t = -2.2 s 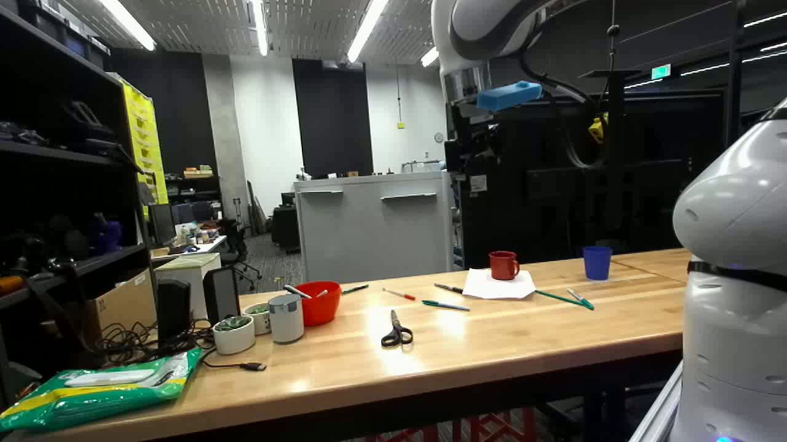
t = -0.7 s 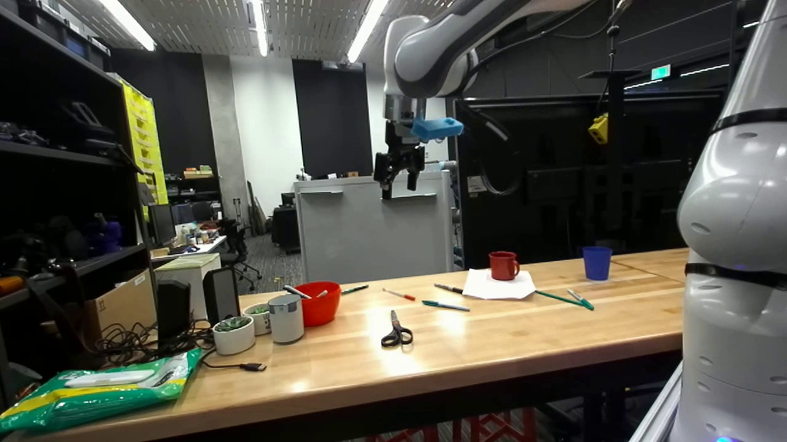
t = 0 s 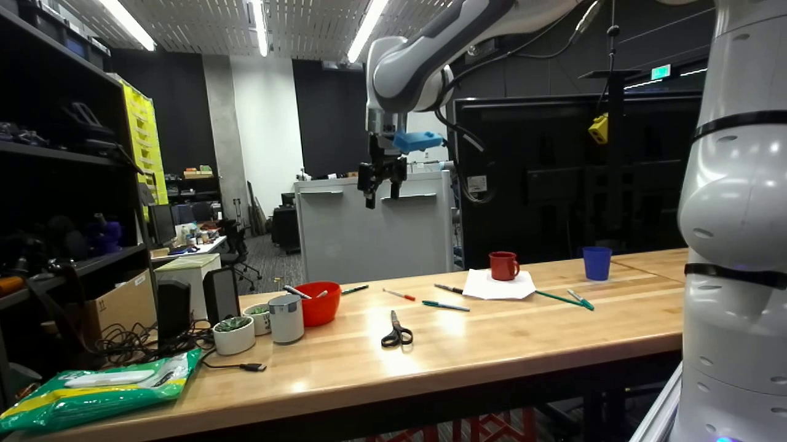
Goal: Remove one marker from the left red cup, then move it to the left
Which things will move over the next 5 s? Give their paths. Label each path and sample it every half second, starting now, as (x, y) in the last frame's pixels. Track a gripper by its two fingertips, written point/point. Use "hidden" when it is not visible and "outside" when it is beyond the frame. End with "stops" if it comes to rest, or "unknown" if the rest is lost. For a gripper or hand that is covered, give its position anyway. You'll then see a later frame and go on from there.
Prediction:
gripper: (393, 201)/(371, 210) (376, 220)/(360, 230) (355, 233)/(341, 242) (341, 247)/(328, 255) (329, 254)/(318, 261) (328, 257)/(318, 263) (326, 270)/(317, 277) (320, 278)/(313, 285) (316, 283)/(310, 289) (313, 289)/(307, 294) (311, 293)/(306, 298)

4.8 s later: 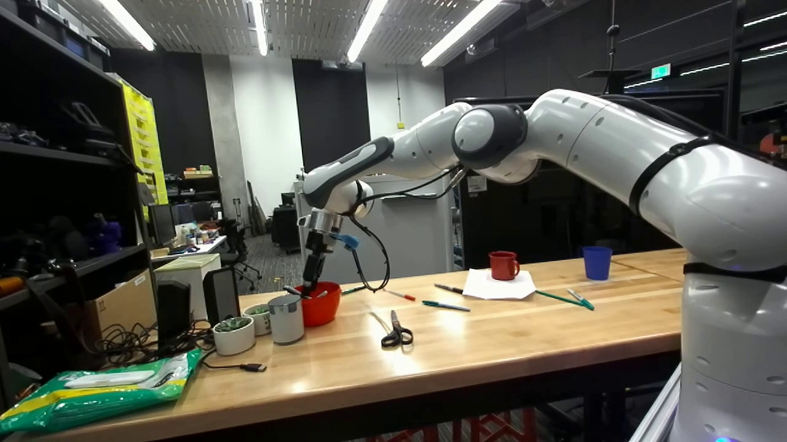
white marker with blue cap: (303, 296) (302, 296) (301, 297) (298, 295) (294, 293) (288, 289) (283, 280) (279, 271) (276, 264) (274, 258) (276, 254)
gripper: (312, 291)/(306, 296) (309, 296)/(305, 300) (304, 300)/(302, 302) (301, 301)/(300, 301) (299, 299)/(298, 299) (291, 292)/(291, 293) (284, 281)/(283, 282) (280, 271)/(279, 272) (277, 265)/(276, 266) (276, 260)/(275, 261) (278, 256)/(277, 257)

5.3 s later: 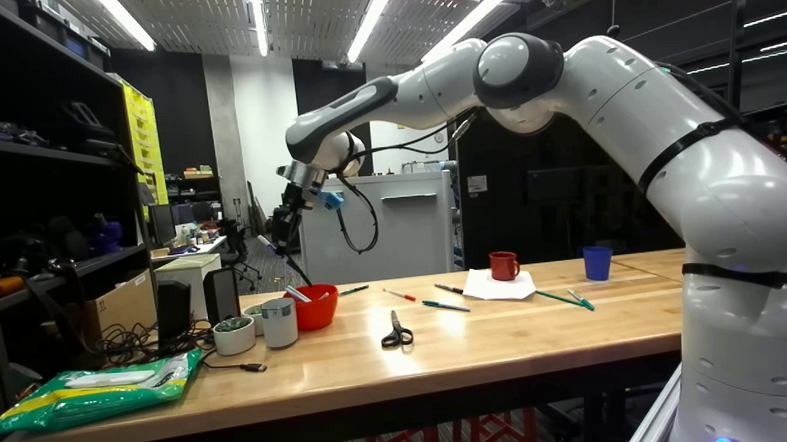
white marker with blue cap: (277, 252) (285, 258) (293, 264) (301, 271) (300, 276) (290, 266) (281, 253) (287, 240) (320, 244) (358, 254) (387, 265)
gripper: (281, 254)/(280, 255) (290, 254)/(289, 255) (296, 261)/(295, 262) (305, 273)/(305, 274) (301, 278)/(301, 279) (292, 268)/(291, 269) (281, 252)/(279, 253) (285, 239)/(283, 240) (316, 240)/(315, 241) (357, 254)/(355, 255) (394, 262)/(392, 263)

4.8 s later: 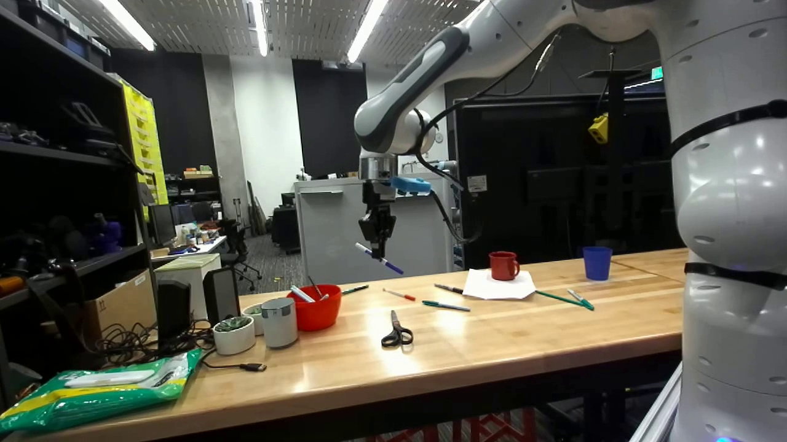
white marker with blue cap: (380, 259) (398, 275) (416, 290) (434, 306) (448, 322) (451, 331) (456, 329) (464, 325) (471, 320) (477, 315) (480, 312)
gripper: (380, 259)/(377, 260) (410, 268)/(407, 269) (423, 283)/(420, 284) (435, 303)/(431, 305) (448, 320)/(445, 322) (453, 324)/(446, 328) (448, 312)/(428, 321) (431, 313)/(409, 319) (434, 327)/(429, 328) (420, 314)/(412, 316) (412, 288)/(394, 295)

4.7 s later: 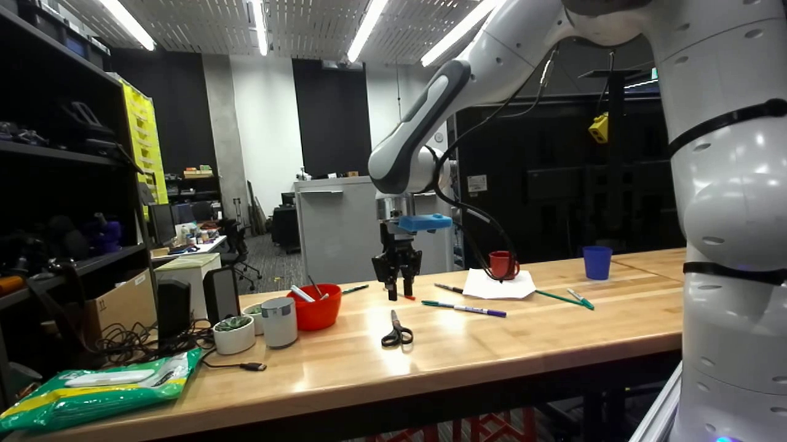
gripper: (408, 298)/(394, 302) (423, 284)/(402, 291) (440, 284)/(420, 291) (454, 289)/(442, 294) (466, 300)/(456, 304) (471, 308)/(463, 312) (475, 309)/(466, 313) (477, 309)/(468, 313) (481, 311)/(472, 315) (482, 313)/(475, 317) (470, 315)/(468, 316)

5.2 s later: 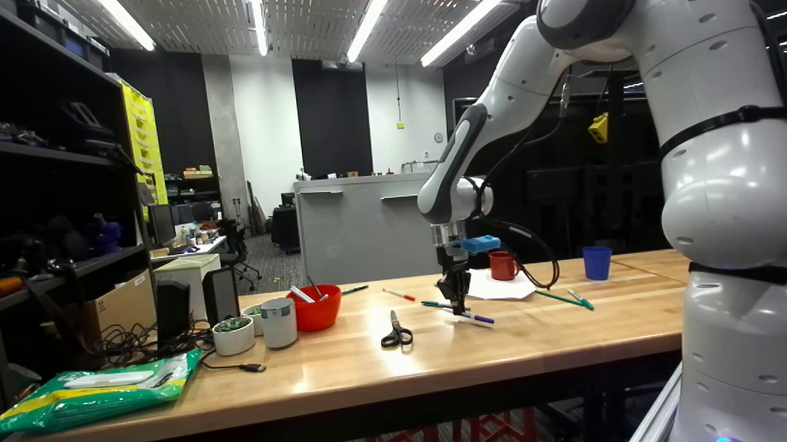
white marker with blue cap: (469, 316) (459, 320) (449, 324) (441, 328) stops
gripper: (462, 315)/(460, 316) (440, 313)/(438, 315) (437, 321)/(434, 322) (433, 321)/(427, 323) (426, 312)/(410, 320) (417, 316)/(406, 322) (429, 325)/(429, 325) (442, 333)/(442, 333) (448, 332)/(448, 332) (448, 334)/(447, 334) (450, 338)/(450, 338)

